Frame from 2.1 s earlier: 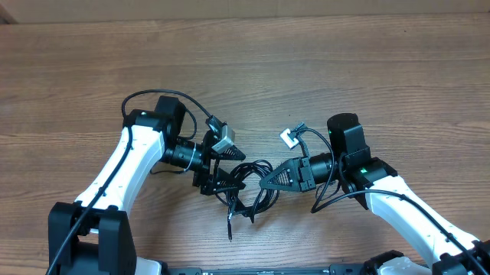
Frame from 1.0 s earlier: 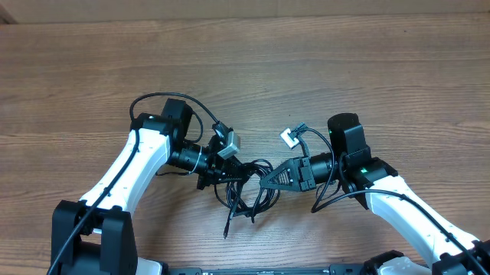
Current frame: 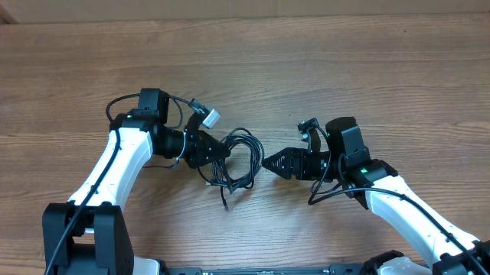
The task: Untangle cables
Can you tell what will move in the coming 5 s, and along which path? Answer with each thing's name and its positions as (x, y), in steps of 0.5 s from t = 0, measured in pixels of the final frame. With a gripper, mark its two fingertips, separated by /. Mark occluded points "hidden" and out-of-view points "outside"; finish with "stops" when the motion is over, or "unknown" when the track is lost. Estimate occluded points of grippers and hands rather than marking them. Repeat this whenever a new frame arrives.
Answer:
black cable bundle: (237, 162) (235, 155) (247, 151) (254, 146) (244, 138) (225, 125) (255, 134) (265, 140) (264, 138) (267, 134) (256, 135)
robot's left gripper: (227, 152)/(227, 152) (222, 146)/(223, 146) (240, 148)/(240, 149) (251, 138)/(251, 138) (236, 129)/(237, 129) (209, 117)/(209, 116) (249, 126)/(249, 126) (257, 131)/(258, 131) (256, 130)/(256, 130) (260, 125)/(260, 125) (244, 127)/(245, 127)
robot's right gripper: (265, 164)/(280, 165) (267, 155)/(281, 154) (270, 153)/(282, 152) (274, 154)/(279, 153) (283, 150)/(283, 150) (296, 139)/(305, 139) (280, 145)/(287, 144) (279, 150)/(280, 150) (260, 156)/(269, 153) (261, 167)/(265, 166) (273, 160)/(273, 160)

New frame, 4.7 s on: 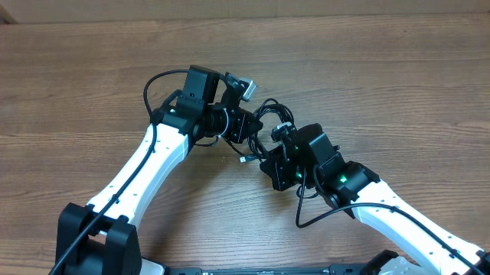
black cable bundle: (268, 133) (248, 136) (234, 122) (248, 118) (258, 115) (256, 116) (255, 117) (255, 114) (253, 111) (257, 113) (266, 121)
robot's left gripper: (259, 125)/(260, 125) (233, 125)/(234, 125) (216, 111)/(217, 110) (234, 106)/(235, 106) (246, 109)/(247, 109) (241, 107)/(242, 107) (241, 105)/(241, 106) (243, 103)/(243, 103) (238, 102)/(238, 102) (240, 108)/(241, 108) (249, 118)/(249, 118)
robot's right gripper: (264, 166)/(264, 166) (286, 158)/(286, 158) (296, 172)/(321, 169) (271, 161)/(300, 155) (264, 159)/(291, 157) (261, 161)/(287, 159) (273, 146)/(293, 147) (274, 134)/(283, 135) (259, 146)/(272, 146) (258, 156)/(272, 159) (259, 144)/(267, 151)

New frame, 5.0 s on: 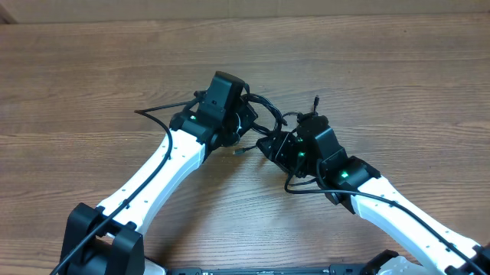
black cable bundle: (266, 121) (267, 123) (267, 125) (266, 129) (265, 133) (272, 135) (274, 133) (264, 127) (258, 124) (262, 130) (264, 135)
robot's left gripper: (249, 118)/(249, 118) (248, 121)/(249, 121) (248, 122)/(249, 121) (235, 115)/(235, 115) (258, 126)/(259, 126) (277, 137)/(278, 137) (251, 115)/(251, 116) (239, 109)/(239, 109) (243, 111)/(243, 111) (256, 119)/(256, 119) (257, 121)/(257, 121)
robot's right gripper: (259, 144)/(267, 151) (260, 143)/(265, 152) (260, 150)/(262, 156) (254, 166)/(255, 166) (274, 147)/(274, 147) (291, 151)/(291, 151) (318, 162)/(318, 162) (310, 152)/(325, 163) (287, 135)/(309, 145) (283, 132)/(310, 129) (289, 127)/(290, 127)

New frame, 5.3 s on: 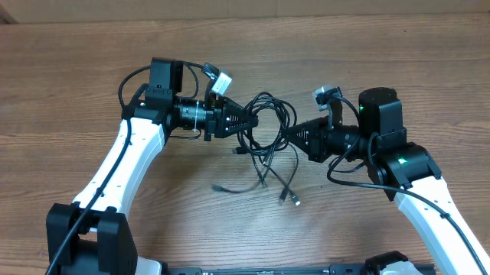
black cable bundle: (266, 137) (276, 133) (298, 121) (298, 123) (286, 130) (283, 130) (282, 129) (271, 125) (261, 123) (265, 128) (267, 133)
robot's left gripper: (257, 120)/(257, 122) (246, 106)/(261, 110) (242, 126)/(259, 98) (269, 148)/(279, 110) (267, 131)/(271, 105) (270, 133)/(275, 106) (270, 135)/(275, 113) (269, 122)/(269, 121) (247, 112)/(247, 112) (255, 124)/(256, 124) (256, 134)/(256, 134)
robot's right gripper: (284, 133)/(284, 133) (290, 127)/(290, 127) (313, 113)/(313, 113) (307, 116)/(307, 116) (288, 120)/(288, 120) (287, 120)/(287, 120) (287, 119)/(287, 119) (281, 126)/(281, 128) (291, 131)/(298, 137) (283, 139)/(295, 135) (276, 137)/(286, 133)

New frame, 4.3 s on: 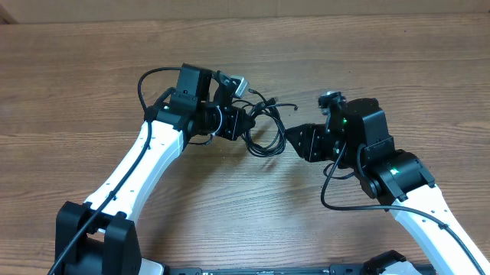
black cable bundle: (265, 127) (266, 131) (267, 135) (269, 139) (265, 141) (253, 142) (257, 146) (260, 149) (261, 151) (260, 151) (254, 149)
robot's left gripper: (253, 123)/(253, 123) (255, 132)/(255, 132) (259, 135)/(259, 135) (266, 132)/(266, 132) (255, 128)/(256, 128) (239, 129)/(239, 129) (248, 129)/(248, 129) (255, 133)/(255, 133) (255, 133)/(255, 133) (254, 134)/(254, 134) (244, 135)/(244, 135)
robot's right gripper: (288, 134)/(300, 133) (277, 142)/(288, 138) (278, 136)/(284, 133) (282, 139)/(282, 139) (277, 144)/(278, 144) (296, 130)/(296, 130) (266, 143)/(279, 137) (267, 144)/(279, 139) (272, 130)/(285, 125) (275, 145)/(280, 143) (272, 131)/(272, 131)

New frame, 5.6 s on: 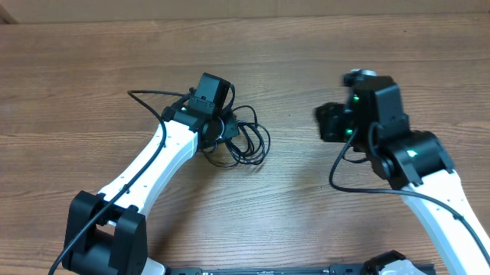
black cable bundle: (243, 141) (247, 144) (250, 147) (250, 145) (250, 147) (251, 146) (259, 146) (253, 150) (267, 137) (276, 134) (269, 136)
robot's left gripper: (225, 131)/(226, 131) (234, 132)/(234, 132) (238, 132)/(239, 132) (241, 133)/(241, 133) (241, 140)/(242, 140) (242, 138)/(242, 138) (251, 137)/(251, 137) (239, 139)/(239, 139) (252, 137)/(252, 137) (262, 139)/(262, 139) (253, 131)/(253, 131)
robot's right gripper: (316, 113)/(329, 114) (260, 130)/(274, 123) (259, 143)/(263, 141) (257, 140)/(270, 136) (292, 108)/(311, 118) (268, 138)/(285, 132) (267, 142)/(273, 139) (264, 146)/(264, 146) (272, 125)/(272, 125) (292, 101)/(292, 101) (333, 111)/(339, 113)

